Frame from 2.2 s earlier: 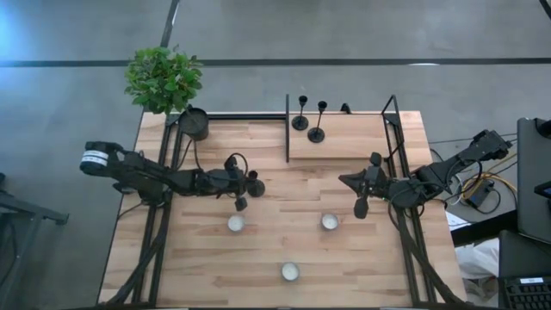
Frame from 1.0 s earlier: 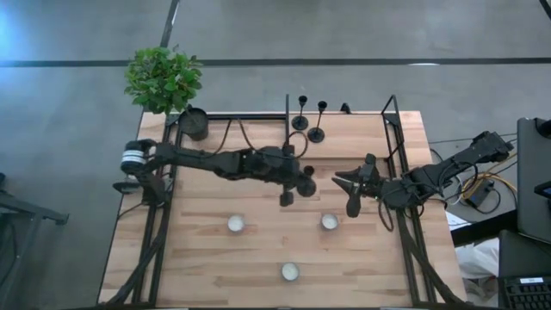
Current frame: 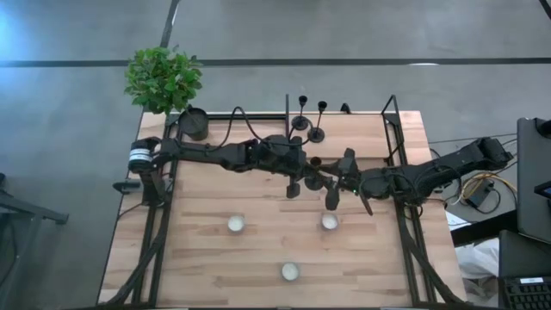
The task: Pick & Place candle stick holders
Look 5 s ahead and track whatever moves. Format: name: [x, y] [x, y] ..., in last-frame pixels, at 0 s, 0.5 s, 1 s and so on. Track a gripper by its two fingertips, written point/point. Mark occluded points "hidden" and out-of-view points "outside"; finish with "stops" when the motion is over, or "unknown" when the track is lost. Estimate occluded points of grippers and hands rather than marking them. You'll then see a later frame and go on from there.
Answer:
black candlestick holder: [314, 175] [314, 176] [314, 174] [315, 168] [312, 158] [309, 148] [303, 144] [301, 140] stops
robot's left gripper: [316, 171]/[316, 172] [316, 171]/[316, 172] [316, 170]/[316, 175] [302, 159]/[302, 172] [264, 139]/[267, 152] [244, 133]/[248, 146] stops
robot's right gripper: [312, 173]/[314, 167] [313, 170]/[313, 169] [313, 167]/[313, 167] [315, 162]/[315, 162] [312, 151]/[312, 151] [310, 138]/[310, 138] [301, 137]/[301, 137] [301, 133]/[301, 133] stops

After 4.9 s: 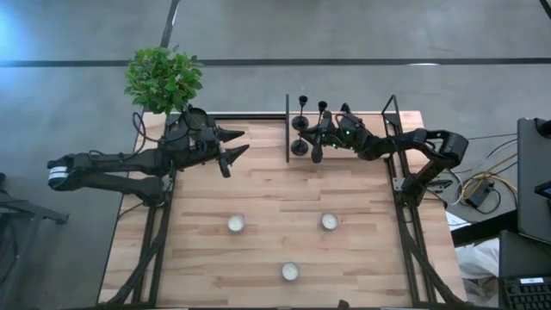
robot's right gripper: [298, 133]/[298, 131] [297, 134]/[299, 129] [304, 142]/[307, 135] [324, 146]/[326, 140] [338, 178]/[333, 173] [343, 197]/[343, 190] [335, 201]/[335, 193] [331, 202]/[331, 185] [331, 211]/[332, 192] [325, 211]/[328, 192] [323, 214]/[327, 195]

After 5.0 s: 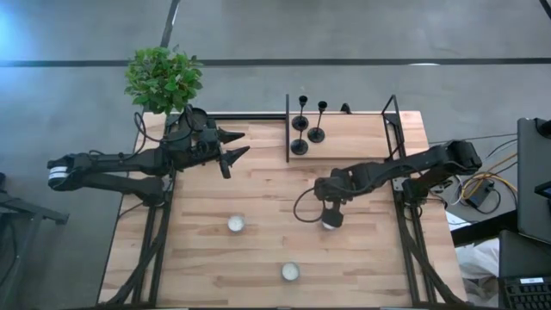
white candle in glass cup: [330, 222] [330, 222] hidden hidden hidden hidden hidden [335, 207] [344, 177] [353, 150] [362, 129]
robot's right gripper: [323, 214]/[327, 195] [330, 224]/[334, 205] [330, 231]/[333, 212] [328, 234]/[331, 215] [325, 234]/[328, 215] [326, 232]/[328, 217] [328, 231]/[330, 216] [332, 215]/[336, 200] [340, 187]/[347, 175] [349, 162]/[359, 152] [354, 143]/[365, 135]

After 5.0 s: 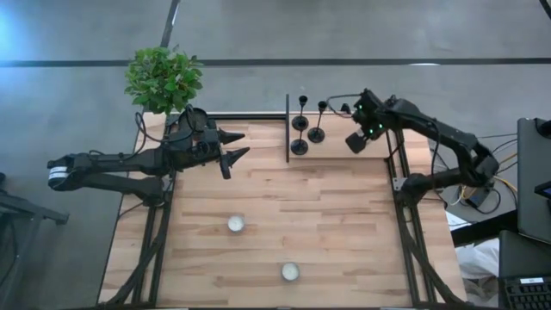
white candle in glass cup: [362, 129] [364, 120] [365, 117] [364, 119] [364, 120] [364, 121] [365, 121] stops
robot's right gripper: [354, 143]/[365, 135] [355, 128]/[365, 119] [359, 129]/[365, 117] [357, 125]/[367, 116] [354, 126]/[365, 119] [355, 125]/[367, 121] [356, 127]/[369, 124] stops

